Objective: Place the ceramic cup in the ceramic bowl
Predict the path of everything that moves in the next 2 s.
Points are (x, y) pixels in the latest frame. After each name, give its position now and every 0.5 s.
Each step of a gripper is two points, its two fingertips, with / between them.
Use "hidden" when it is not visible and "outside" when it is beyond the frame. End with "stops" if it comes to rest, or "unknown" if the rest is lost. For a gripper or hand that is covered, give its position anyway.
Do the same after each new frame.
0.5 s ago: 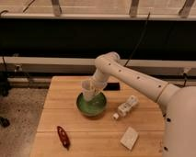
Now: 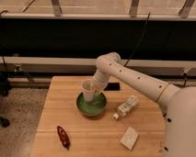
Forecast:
white ceramic cup: (88, 91) (89, 91) (90, 93) (91, 95) (92, 96)
robot's right gripper: (96, 98)/(90, 95) (97, 98)/(89, 95) (99, 100)/(88, 94) (101, 100)/(87, 93) (103, 101)/(86, 91)

